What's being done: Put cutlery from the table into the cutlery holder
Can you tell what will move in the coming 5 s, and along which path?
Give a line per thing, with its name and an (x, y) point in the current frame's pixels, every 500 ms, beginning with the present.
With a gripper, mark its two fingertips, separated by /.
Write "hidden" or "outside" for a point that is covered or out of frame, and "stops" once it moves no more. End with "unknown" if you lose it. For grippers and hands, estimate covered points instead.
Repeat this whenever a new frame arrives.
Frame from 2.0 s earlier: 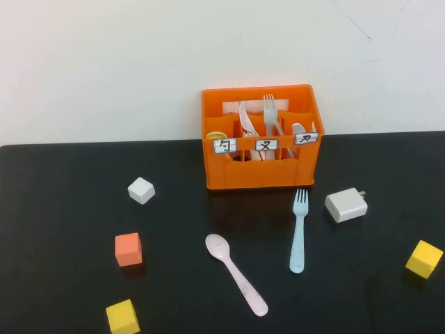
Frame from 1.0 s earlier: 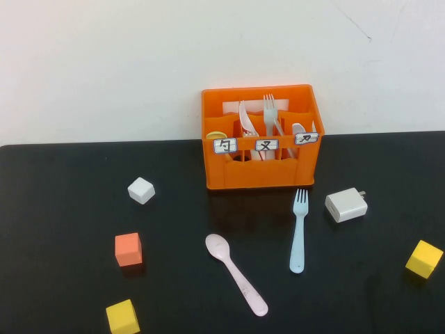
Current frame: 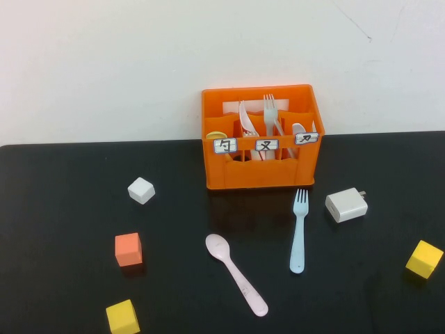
pink plastic spoon: (236, 273) (236, 273) (236, 273) (236, 273) (236, 273) (236, 273) (236, 273) (236, 273) (236, 273) (232, 276) (226, 277)
robot's left gripper: outside outside outside outside outside (69, 298)/(69, 298) (167, 281)/(167, 281) (234, 291)/(245, 290) (237, 286)/(267, 280) (219, 289)/(249, 288) (223, 290)/(234, 290)

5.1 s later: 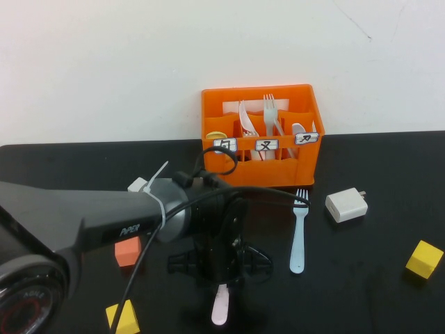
pink plastic spoon: (225, 277) (229, 271) (250, 251) (251, 160) (245, 52) (236, 58) (227, 64) (220, 75) (224, 103) (229, 131) (231, 142)
robot's left gripper: (224, 292)/(234, 292) (226, 287)/(236, 286) (246, 269)/(257, 269) (269, 176)/(280, 177) (248, 67)/(258, 65) (217, 80)/(224, 78) (223, 82)/(230, 82) (220, 81)/(228, 82) (205, 87)/(222, 89) (155, 41)/(156, 41) (155, 112)/(155, 112)
robot's right gripper: outside outside outside outside outside outside outside outside outside outside (439, 267)/(439, 267)

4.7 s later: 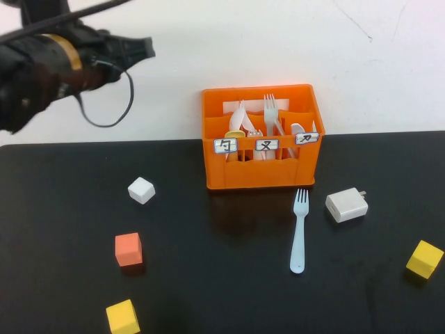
light blue plastic fork: (299, 232) (299, 232) (299, 232) (299, 232) (299, 232) (301, 233) (310, 237) (312, 243) (249, 161) (246, 80) (247, 59)
robot's left gripper: (128, 53)/(129, 53) (172, 152)/(172, 152) (127, 264)/(127, 264) (115, 283)/(115, 283) (115, 284)/(115, 284) (120, 285)/(120, 285) (122, 285)/(122, 285) (122, 286)/(122, 286) (122, 284)/(122, 284) (122, 284)/(122, 284) (122, 279)/(122, 279)
robot's right gripper: outside (399, 256)/(399, 256) (316, 239)/(317, 238) (287, 236)/(309, 225) (295, 242)/(319, 231) (294, 240)/(317, 230) (303, 246)/(317, 238) (308, 250)/(315, 245) (243, 161)/(250, 154) (236, 59)/(245, 55) (234, 86)/(242, 81)

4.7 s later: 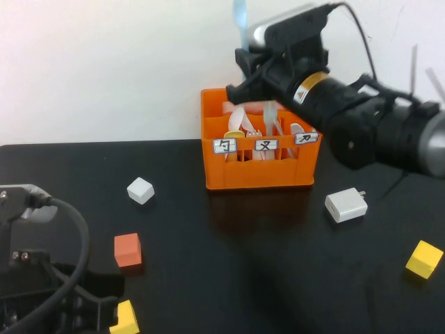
light blue plastic fork: (245, 47) (248, 66) (250, 85) (254, 104) (258, 126) (259, 130) stops
robot's left gripper: (122, 284)/(122, 284) (122, 279)/(122, 279) (122, 279)/(122, 279) (122, 279)/(122, 279) (113, 256)/(113, 256) (39, 261)/(39, 261) (20, 303)/(20, 304) (29, 315)/(29, 315) (40, 317)/(40, 317) (38, 314)/(38, 314) (40, 318)/(40, 318)
robot's right gripper: (237, 57)/(246, 53) (234, 83)/(242, 78) (242, 89)/(250, 84) (241, 97)/(256, 89) (253, 55)/(256, 53) (272, 80)/(272, 80) (365, 219)/(365, 219) (438, 321)/(438, 321) outside outside outside

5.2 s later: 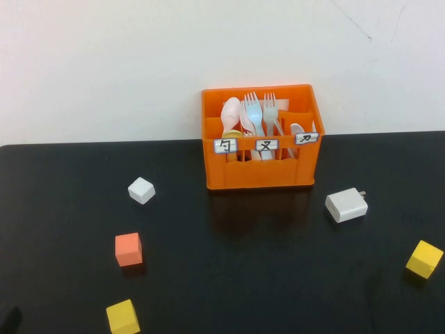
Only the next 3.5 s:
robot's left gripper: (16, 311)/(16, 311) outside outside stops

